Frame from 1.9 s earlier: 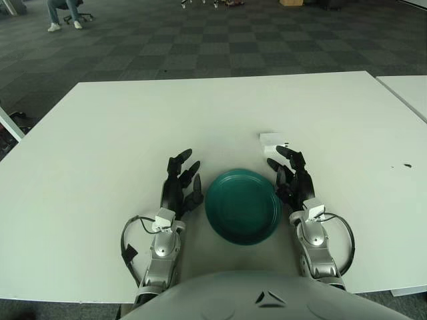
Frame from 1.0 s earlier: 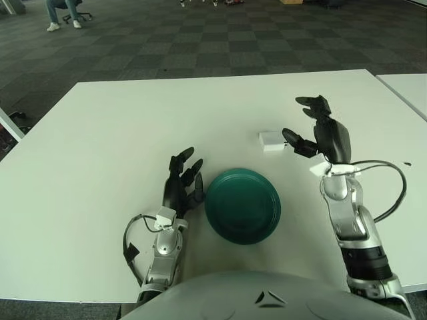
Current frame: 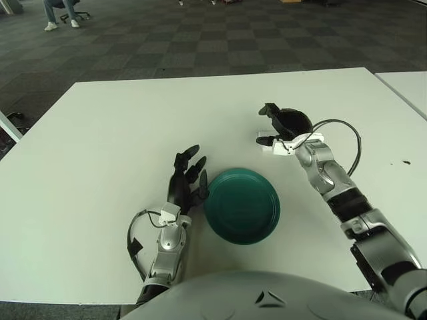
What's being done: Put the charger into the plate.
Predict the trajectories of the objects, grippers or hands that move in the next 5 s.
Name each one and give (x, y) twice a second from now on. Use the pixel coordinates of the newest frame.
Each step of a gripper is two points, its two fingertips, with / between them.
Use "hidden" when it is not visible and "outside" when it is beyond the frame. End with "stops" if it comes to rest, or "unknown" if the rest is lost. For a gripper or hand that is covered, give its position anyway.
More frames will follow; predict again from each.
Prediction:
white charger: (272, 141) (272, 141) (271, 140) (274, 137) (277, 136) (279, 135) (285, 135) (292, 135) (294, 135) (297, 135) (296, 131)
right gripper: (257, 140)/(259, 113) (256, 153)/(255, 128) (259, 157)/(256, 130) (267, 154)/(262, 127) (271, 153)/(266, 126) (273, 152)/(269, 125) (276, 150)/(275, 124) (280, 148)/(282, 123) (282, 148)/(285, 122) (284, 147)/(288, 121) (283, 143)/(287, 118)

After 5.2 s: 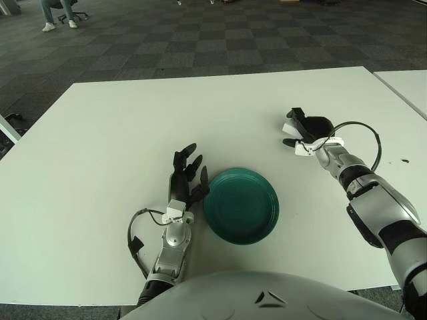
white charger: (296, 129) (282, 102) (265, 112) (244, 138) (229, 168) (223, 199) (226, 217) (232, 214) (232, 211) (235, 208) (239, 203)
right gripper: (283, 141)/(287, 116) (272, 118)/(268, 88) (258, 131)/(246, 100) (244, 161)/(220, 128) (236, 192)/(202, 159) (237, 222)/(194, 189) (243, 239)/(195, 207) (247, 235)/(198, 202) (248, 233)/(197, 198) (250, 231)/(203, 196) (251, 227)/(211, 193)

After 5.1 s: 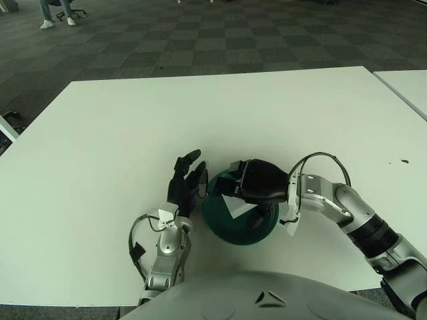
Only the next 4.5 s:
white charger: (240, 202) (244, 203) (249, 203) (253, 204) stops
left gripper: (206, 170)/(200, 151) (200, 171)/(194, 150) (195, 171)/(187, 149) (190, 171)/(181, 148) (190, 170)/(180, 148) (199, 177)/(189, 153) (203, 180)/(194, 157) (200, 180)/(192, 157) (199, 181)/(191, 159) (199, 183)/(189, 159)
right gripper: (251, 227)/(212, 193) (253, 223)/(211, 186) (254, 219)/(211, 179) (252, 209)/(210, 168) (245, 184)/(217, 144) (282, 179)/(263, 140) (309, 177)/(295, 138) (309, 176)/(297, 142) (298, 171)/(284, 150) (295, 172)/(287, 149)

